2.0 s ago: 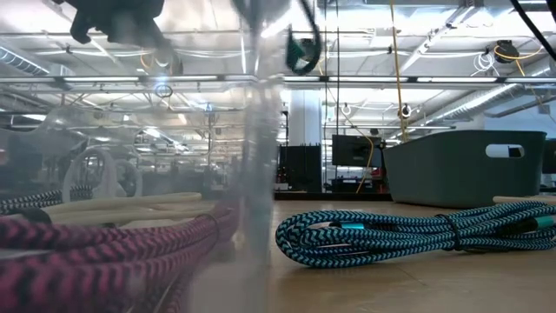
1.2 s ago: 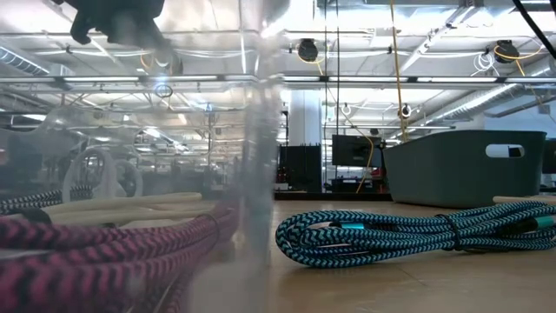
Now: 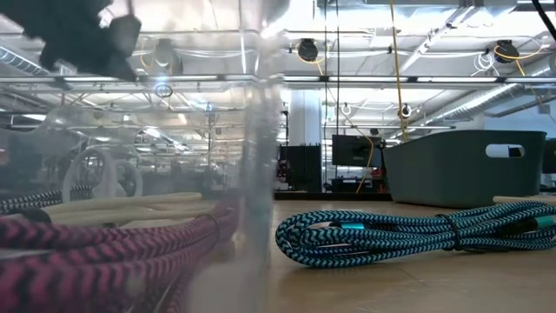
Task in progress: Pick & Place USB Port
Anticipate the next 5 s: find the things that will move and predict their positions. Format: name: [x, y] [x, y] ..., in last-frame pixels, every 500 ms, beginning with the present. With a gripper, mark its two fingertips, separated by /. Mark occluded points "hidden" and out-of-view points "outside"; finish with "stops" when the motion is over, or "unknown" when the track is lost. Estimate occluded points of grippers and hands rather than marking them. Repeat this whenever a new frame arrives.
robot's left gripper: [135, 77]/[136, 77] [121, 66]/[122, 66] [108, 46]/[108, 46] [73, 9]/[73, 9] outside [187, 42]/[187, 42] outside [234, 19]/[233, 15] outside outside outside

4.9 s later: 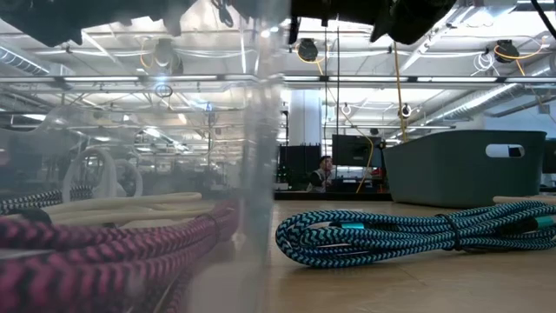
teal braided cable: [222, 3] [214, 13] [187, 32] [167, 62] [134, 88] [60, 80] [28, 77] [60, 79] [80, 107] [69, 148] [69, 148]
robot's left gripper: outside outside [204, 41]/[203, 40] [192, 20]/[190, 19] [145, 76]/[141, 77] [37, 4]/[30, 5] outside outside outside outside [179, 0]/outside
robot's right gripper: outside outside [285, 34]/[303, 38] [300, 31]/[314, 39] [301, 34]/[314, 43] [300, 40]/[314, 49] [297, 38]/[310, 48] stops

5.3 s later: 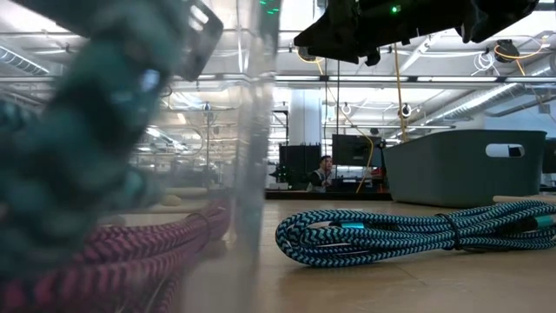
teal braided cable: [69, 148] [44, 158] [18, 168] stops
teal braided cable: [419, 235] [419, 235] [419, 235] [419, 235] [419, 235] [419, 235] [419, 235] [422, 234] [396, 169] [363, 88] [330, 7]
robot's left gripper: [131, 37]/[131, 37] [124, 160]/[124, 160] [67, 170]/[67, 170] outside outside [220, 21]/[220, 21] [220, 23]/[219, 23] [214, 28]/[214, 27] [210, 30]/[210, 30] [205, 42]/[205, 41] [165, 31]/[166, 31]
robot's right gripper: [297, 42]/[310, 51] [297, 43]/[309, 53] [297, 46]/[309, 55] [291, 39]/[296, 51] outside [391, 13]/[361, 36] [416, 100]/[371, 128] [446, 195]/[395, 208] [449, 229]/[441, 230] [368, 90]/[367, 90] outside

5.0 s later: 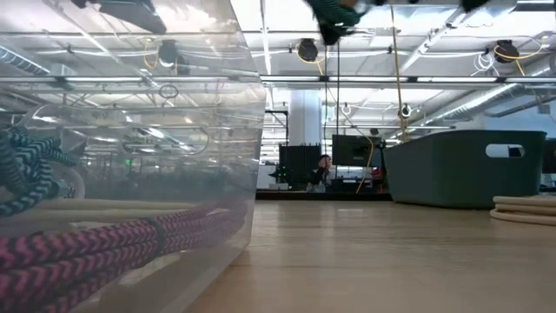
teal braided cable: [19, 170] [19, 170] [19, 170] [19, 170] [19, 170] [19, 170] [19, 170] [19, 183] stops
teal braided cable: [330, 7] [217, 37] [300, 2] hidden [156, 54] [163, 59] [163, 57] [117, 161] stops
robot's left gripper: [165, 31]/[166, 31] [158, 30]/[159, 30] [157, 46]/[159, 46] [159, 46]/[160, 46] [158, 50]/[158, 50] [156, 51]/[157, 51] [156, 52]/[157, 52] [156, 52]/[157, 52] [156, 52]/[156, 52] [151, 63]/[151, 63] [152, 62]/[153, 62]
robot's right gripper: outside [205, 7]/[205, 7] outside outside outside outside outside outside outside [347, 2]/[332, 14] [496, 138]/[479, 138]

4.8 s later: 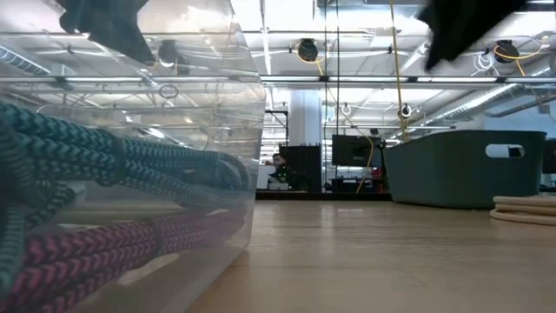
beige coiled cable: [532, 210] [534, 210] [536, 210] [536, 210] [536, 211] [537, 211] [538, 211] [510, 189] [476, 162] [382, 21] [413, 45]
robot's right gripper: [437, 60]/[421, 68] outside outside outside outside outside outside outside [501, 151]/[499, 151] [364, 13]/[364, 13] [390, 40]/[390, 40]

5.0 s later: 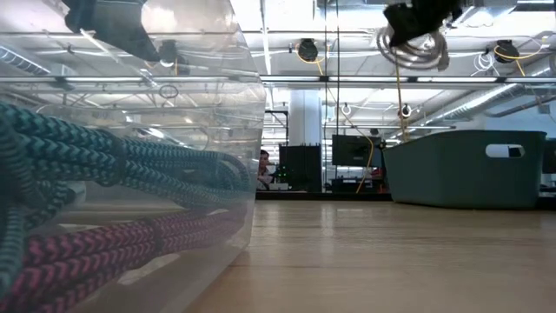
beige coiled cable: [413, 45] [432, 118] [445, 143] hidden hidden hidden hidden hidden hidden hidden hidden
robot's left gripper: [156, 60]/[157, 60] [156, 60]/[157, 60] [156, 60]/[157, 60] [156, 60]/[157, 60] [156, 60]/[158, 60] [158, 58]/[159, 58] [140, 12]/[141, 12] [89, 12]/[89, 11] [101, 45]/[101, 45] [106, 77]/[107, 77] [109, 79]/[109, 78]
robot's right gripper: [390, 40]/[390, 40] [412, 118]/[412, 118] [428, 131]/[428, 131] [452, 142]/[453, 143] [418, 127]/[422, 128] [363, 1]/[363, 12] outside [442, 2]/[442, 2] [446, 41]/[446, 41] [463, 43]/[463, 43] [449, 96]/[449, 96]

